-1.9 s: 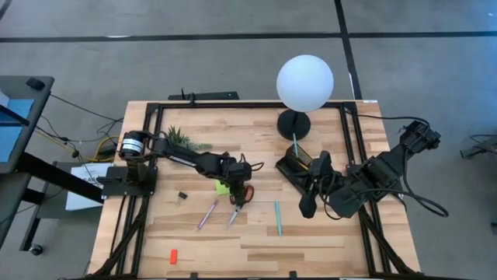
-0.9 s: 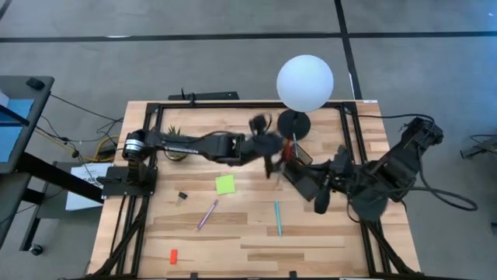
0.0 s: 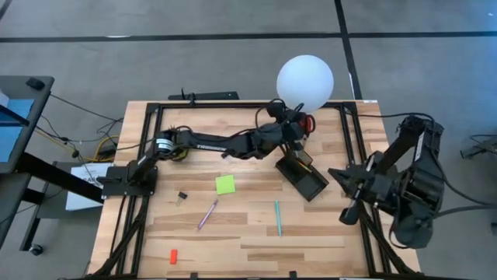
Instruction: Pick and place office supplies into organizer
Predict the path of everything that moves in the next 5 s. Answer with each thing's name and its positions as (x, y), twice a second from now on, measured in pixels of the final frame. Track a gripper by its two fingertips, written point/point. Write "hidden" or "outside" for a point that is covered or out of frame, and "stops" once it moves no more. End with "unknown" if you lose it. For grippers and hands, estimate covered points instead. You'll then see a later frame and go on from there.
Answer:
red-handled scissors: (306, 131) (306, 139) (306, 148) (306, 156) (306, 156) (307, 156) (310, 157) (307, 155) (303, 152) (299, 150) (298, 149)
robot's left gripper: (301, 114)/(301, 115) (300, 122)/(301, 123) (305, 141)/(306, 143) (300, 142)/(300, 144) (301, 142)/(301, 144) (299, 140)/(300, 142) (305, 146)/(307, 149) (302, 142)/(305, 152) (296, 141)/(297, 151) (265, 147)/(268, 158) (225, 171)/(230, 182)
robot's right gripper: (328, 169)/(328, 169) (335, 169)/(335, 169) (339, 176)/(339, 176) (339, 183)/(339, 183) (335, 196)/(335, 196) (328, 209)/(328, 209) (322, 201)/(322, 201) stops

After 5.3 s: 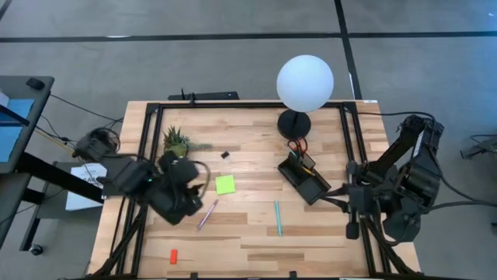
purple pen: (207, 215) (207, 215) (207, 215) (207, 215) hidden hidden (215, 224) stops
robot's left gripper: (196, 173)/(202, 183) (199, 204)/(204, 213) (199, 204)/(205, 212) (205, 207)/(209, 216) (208, 208)/(212, 216) (239, 224)/(238, 235) (242, 204)/(242, 213) (221, 198)/(217, 206) (211, 191)/(210, 199) (205, 195)/(204, 203) (209, 210)/(205, 219)
robot's right gripper: (318, 196)/(318, 196) (309, 187)/(309, 187) (300, 168)/(300, 168) (296, 156)/(296, 156) (296, 159)/(296, 159) (296, 159)/(296, 159) (296, 165)/(296, 165) (295, 165)/(295, 165) (292, 163)/(292, 163) (279, 167)/(279, 167) (278, 167)/(278, 167)

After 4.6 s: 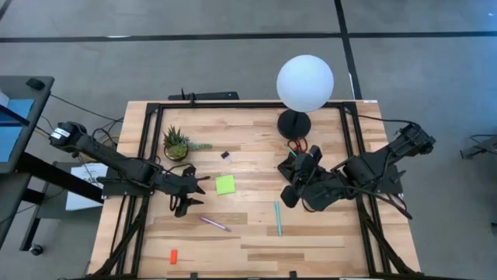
purple pen: (215, 224) (215, 224) (215, 224) (215, 224) (221, 224) (231, 213) (239, 204) stops
robot's left gripper: (205, 195)/(204, 203) (212, 215)/(208, 223) (218, 221)/(214, 229) (221, 225)/(219, 230) (226, 226)/(226, 227) (241, 212)/(241, 213) (250, 201)/(250, 201) (241, 169)/(241, 169) (193, 144)/(193, 144) (190, 138)/(190, 138) (193, 144)/(193, 144)
robot's right gripper: (278, 167)/(278, 167) (278, 167)/(278, 167) (278, 168)/(278, 168) (280, 170)/(280, 170) (280, 169)/(280, 169) (292, 166)/(292, 166) (293, 176)/(293, 176) (275, 184)/(275, 184) (292, 187)/(292, 187) (253, 197)/(253, 197) (240, 201)/(240, 201)

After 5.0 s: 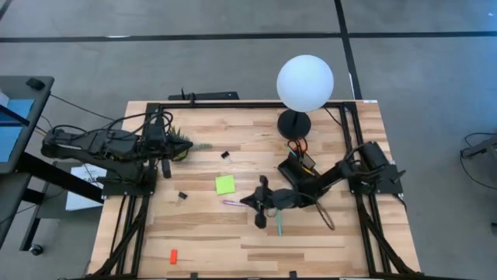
purple pen: (238, 204) (238, 204) (238, 204) (238, 204) (238, 203) (244, 198) (272, 179) (309, 158) (300, 157) hidden hidden
robot's left gripper: (193, 144)/(193, 144) (194, 146)/(194, 146) (197, 148)/(197, 148) (198, 149)/(198, 149) (198, 148)/(198, 148) (198, 145)/(198, 145) (198, 142)/(198, 142) (198, 141)/(198, 141) (199, 142)/(199, 142) (206, 149)/(206, 149) (207, 150)/(207, 150)
robot's right gripper: (240, 201)/(240, 201) (239, 205)/(240, 199) (239, 206)/(240, 199) (239, 210)/(240, 203) (238, 209)/(238, 208) (236, 202)/(236, 201) (265, 180)/(266, 178) (324, 161)/(325, 159) (316, 165)/(317, 164) (310, 169)/(312, 164) (292, 164)/(295, 157)

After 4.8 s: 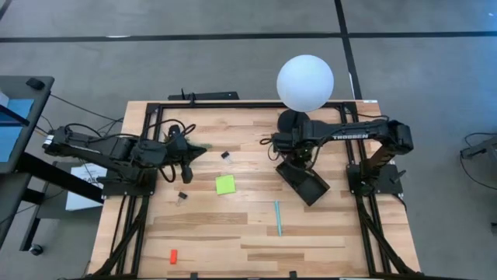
robot's right gripper: (297, 167)/(300, 159) (280, 160)/(283, 154) (284, 209)/(287, 203) (285, 229)/(289, 226) (274, 232)/(279, 231) (273, 204)/(279, 203) (274, 202)/(279, 200) (274, 201)/(279, 200) (273, 201)/(278, 200) (274, 200)/(274, 200) (270, 200)/(270, 200)

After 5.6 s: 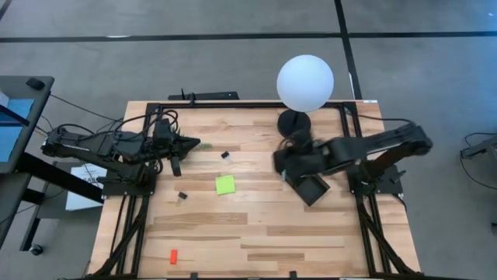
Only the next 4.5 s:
teal pen: (285, 167) hidden hidden hidden hidden hidden hidden hidden (296, 158) (296, 158)
robot's left gripper: (200, 140)/(200, 140) (198, 134)/(198, 134) (198, 134)/(198, 134) (198, 134)/(198, 134) (199, 135)/(199, 135) (200, 164)/(200, 164) (205, 190)/(205, 190) (218, 198)/(218, 204) (220, 186)/(222, 194) (221, 186)/(222, 193)
robot's right gripper: (283, 148)/(283, 148) (300, 135)/(300, 135) (300, 153)/(300, 153) (298, 157)/(302, 155) (294, 152)/(300, 150) (255, 164)/(259, 159) (251, 160)/(255, 155) (249, 166)/(253, 161) (249, 173)/(252, 168) (250, 178)/(253, 173)

